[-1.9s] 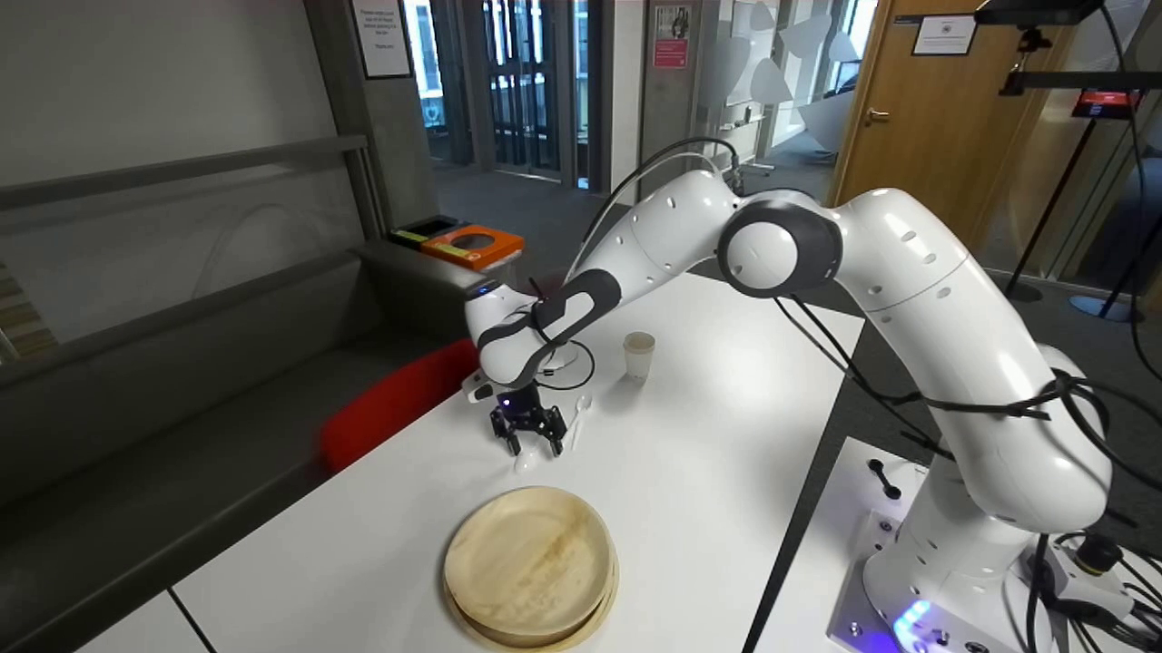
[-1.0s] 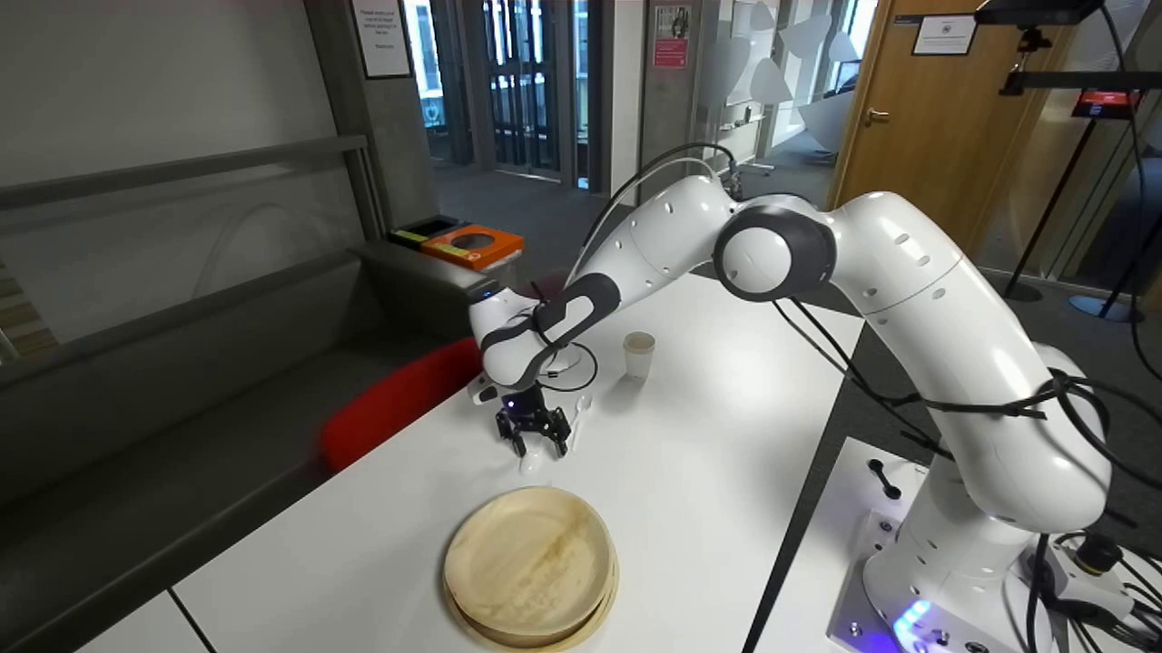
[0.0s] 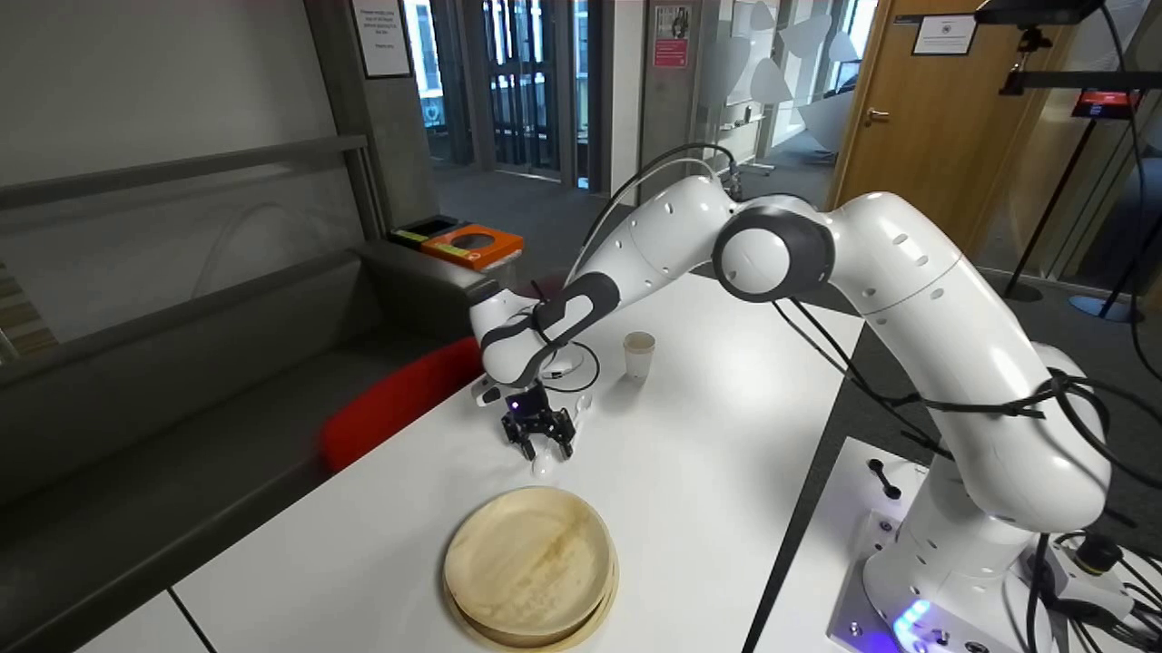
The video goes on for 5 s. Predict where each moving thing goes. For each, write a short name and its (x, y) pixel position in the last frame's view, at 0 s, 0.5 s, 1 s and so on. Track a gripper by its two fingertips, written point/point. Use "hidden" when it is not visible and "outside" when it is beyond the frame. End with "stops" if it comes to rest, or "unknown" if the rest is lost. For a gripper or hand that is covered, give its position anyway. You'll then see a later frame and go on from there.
gripper: (534, 457)/(568, 456) (544, 459)/(558, 459) (549, 451)/(552, 451) (552, 455)/(553, 455) (541, 454)/(563, 453) (532, 454)/(568, 452) (533, 460)/(569, 457) (535, 461)/(571, 458) (541, 467)/(577, 463) (544, 469)/(578, 465) (556, 472)/(570, 471)

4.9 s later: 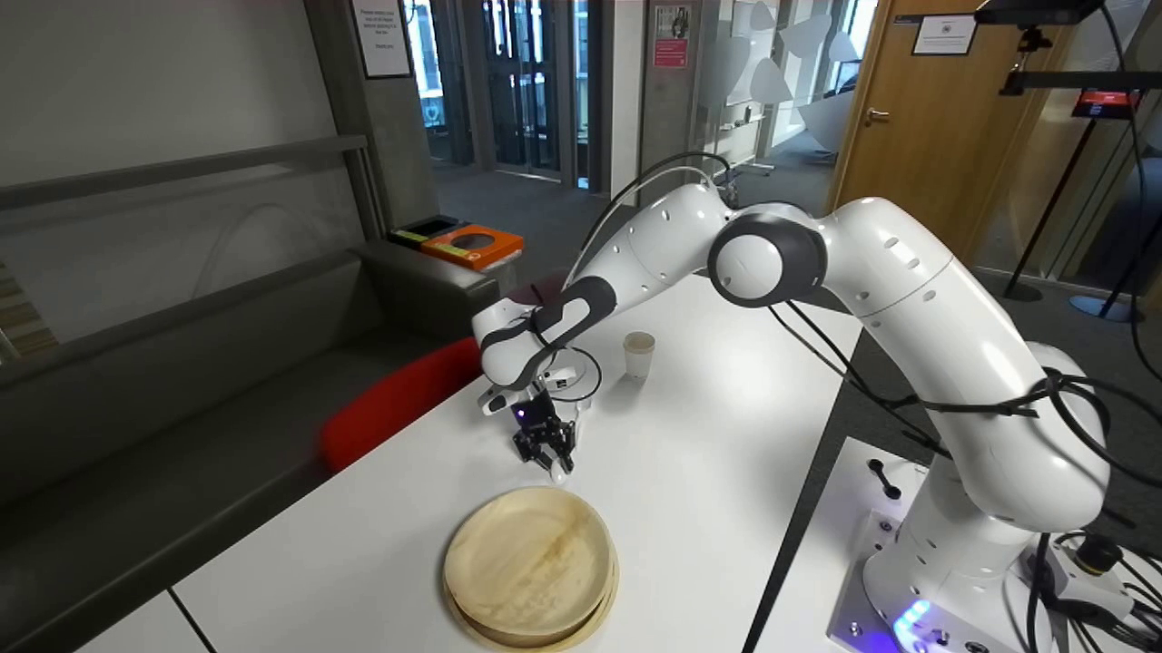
gripper: (555, 472)/(571, 470) (563, 472)/(565, 471) (556, 464)/(558, 464) (543, 411)/(546, 412) (560, 344)/(563, 345) (576, 273)/(578, 273) (570, 227)/(572, 229) (545, 209)/(547, 212) (540, 183)/(541, 187) (560, 177)/(560, 181) (564, 176)/(564, 180)

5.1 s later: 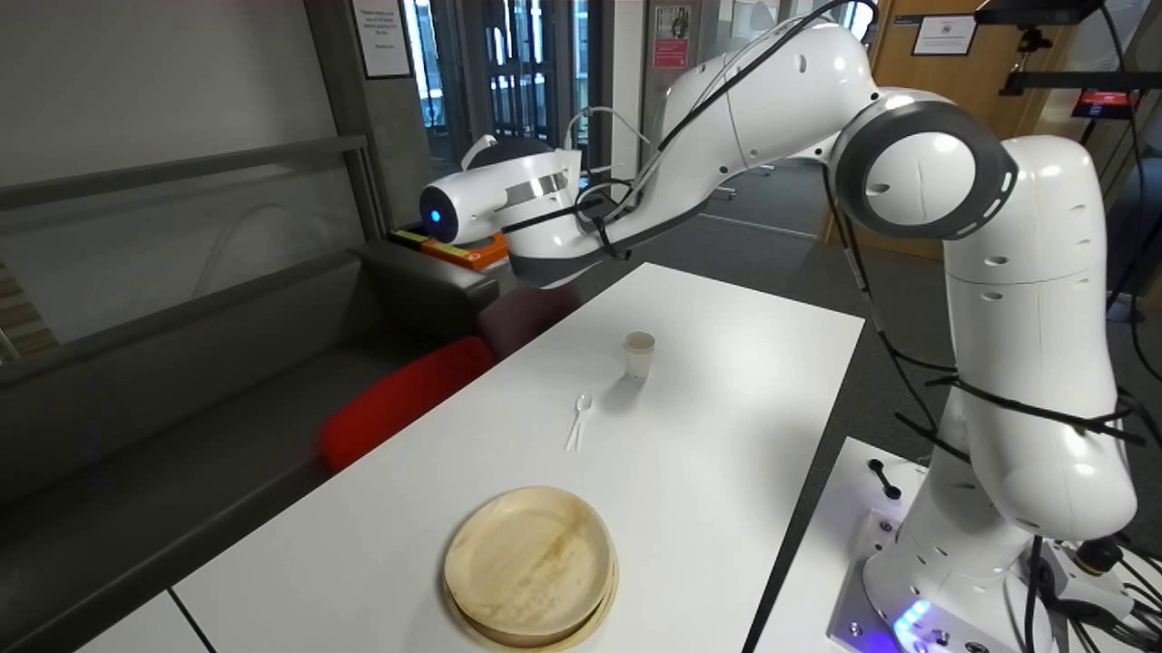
white plastic spoon: hidden hidden hidden hidden hidden (628, 305) (630, 324) (620, 342) (615, 349) stops
gripper: (565, 178)/(565, 181) (568, 182)/(568, 186) (572, 213)/(571, 216) (589, 267)/(587, 270) (612, 283)/(610, 285) (619, 302)/(616, 304) (616, 321)/(614, 321) (590, 334)/(587, 334) (579, 339)/(577, 340) stops

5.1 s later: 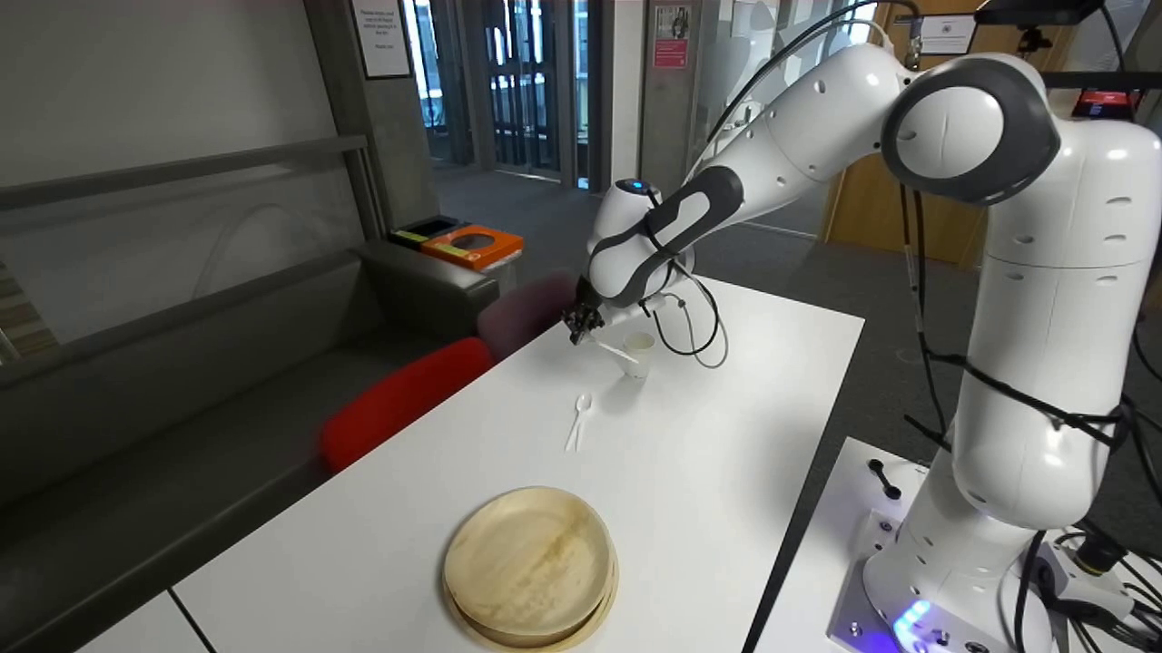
white plastic spoon: (612, 350) (601, 354) (586, 355) (581, 358) (586, 365) (590, 370) (591, 374) (596, 379) (602, 383) (608, 388) (611, 398)
gripper: (577, 340)/(575, 341) (577, 341)/(574, 341) (575, 346)/(573, 346) (579, 336)/(577, 335) (595, 358)/(593, 357) (595, 358)/(593, 357) (595, 360)/(593, 359) (592, 377)/(589, 376) (600, 382)/(597, 382) (609, 378)/(607, 378) (613, 391)/(610, 391)

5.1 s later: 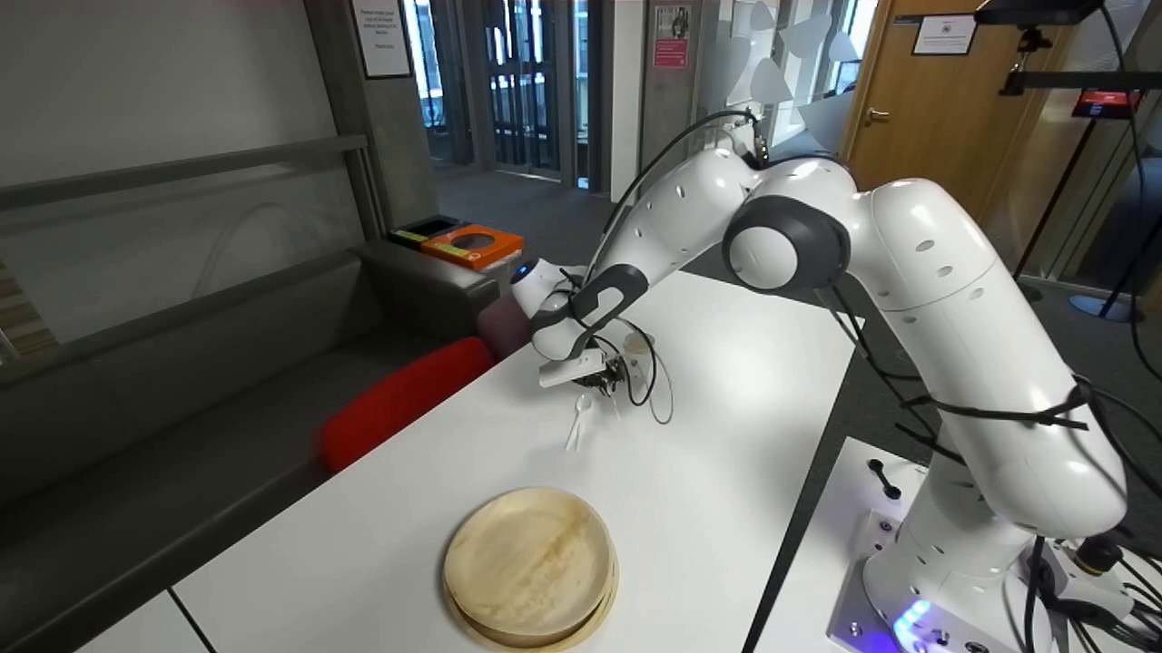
white plastic spoon: (612, 399) (616, 420) (617, 430) stops
gripper: (613, 392)/(611, 393) (617, 391)/(606, 395) (622, 385)/(595, 395) (602, 382)/(567, 387) (595, 385)/(558, 385) (596, 385)/(559, 385) (594, 393)/(556, 393) (620, 396)/(581, 397) (646, 424)/(605, 426) (656, 428)/(615, 427) (641, 421)/(601, 420)

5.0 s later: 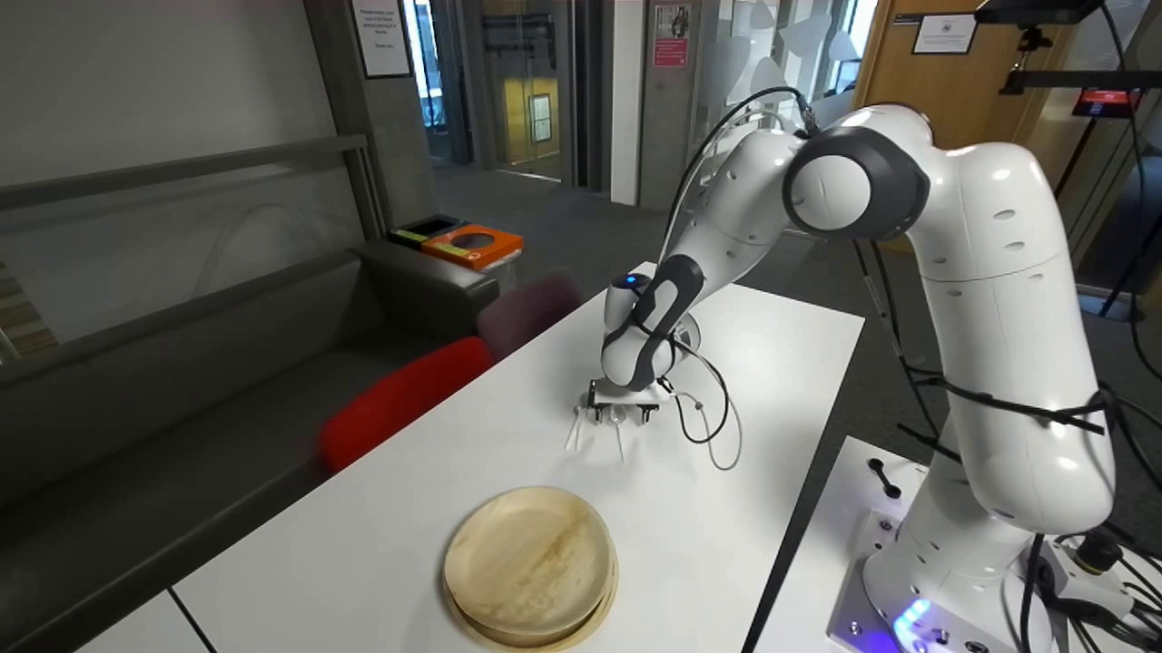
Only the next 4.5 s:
gripper: (641, 421)/(601, 420) (638, 427)/(599, 428) (634, 426)/(601, 427) (628, 425)/(603, 426) (621, 425)/(608, 426) (618, 425)/(609, 425) (615, 417)/(605, 417) (613, 405)/(593, 404) (616, 410)/(593, 410) (624, 417)/(602, 417)

